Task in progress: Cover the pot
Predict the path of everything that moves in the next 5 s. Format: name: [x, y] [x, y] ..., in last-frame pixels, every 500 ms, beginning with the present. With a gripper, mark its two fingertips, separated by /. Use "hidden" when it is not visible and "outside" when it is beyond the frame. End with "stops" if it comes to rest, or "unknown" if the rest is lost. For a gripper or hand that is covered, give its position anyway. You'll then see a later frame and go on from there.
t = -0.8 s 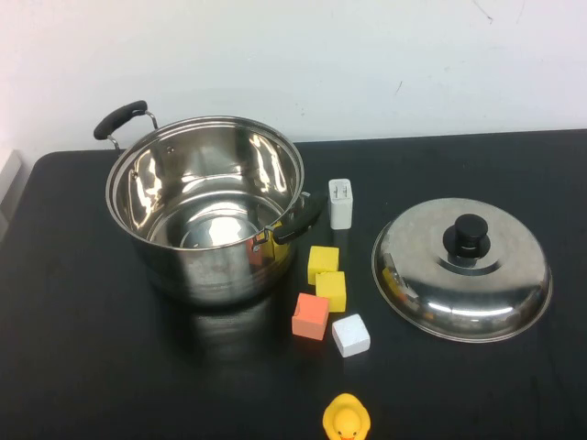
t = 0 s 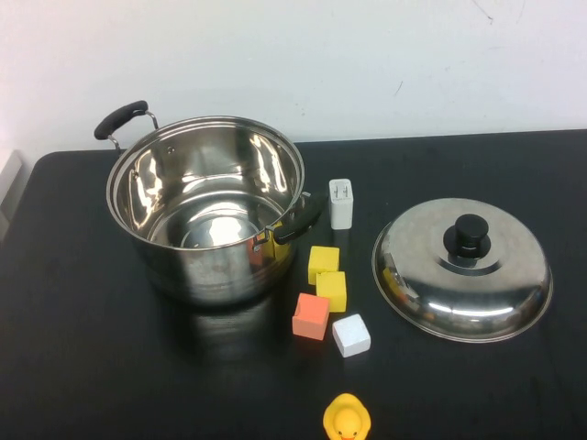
steel lid with black knob: [462, 269] [462, 269] [462, 269] [462, 269] [462, 269] [462, 269] [462, 269] [462, 269] [462, 269] [462, 269] [455, 242]
robot's right gripper: outside outside outside outside [552, 169]/[557, 167] [455, 182]/[505, 172] [459, 220]/[507, 214] [474, 218]/[487, 216] [476, 194]/[489, 192] [444, 240]/[494, 229] [464, 227]/[494, 220]

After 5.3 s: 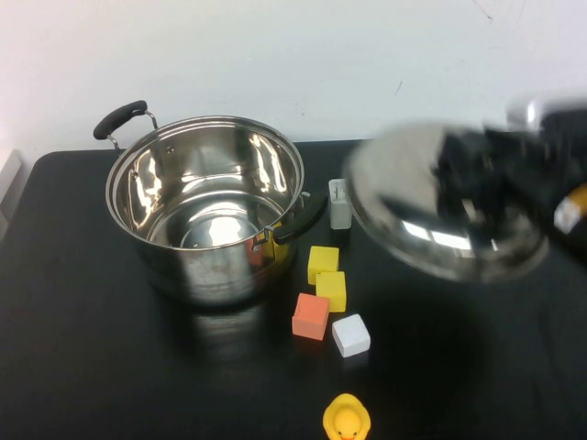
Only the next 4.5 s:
steel lid with black knob: [447, 202] [355, 192] [263, 182] [210, 176] [213, 174] [216, 173] stops
steel pot with black handles: [210, 209] [210, 209] [210, 209] [212, 208] [216, 206] [220, 205] stops
robot's right gripper: [450, 144]/[482, 138] [269, 44]/[299, 33] [185, 103]/[211, 90] [191, 129]/[216, 116] [190, 132]/[231, 110] outside [372, 62]/[372, 62] [476, 288]/[476, 288] [576, 398]/[576, 398] outside

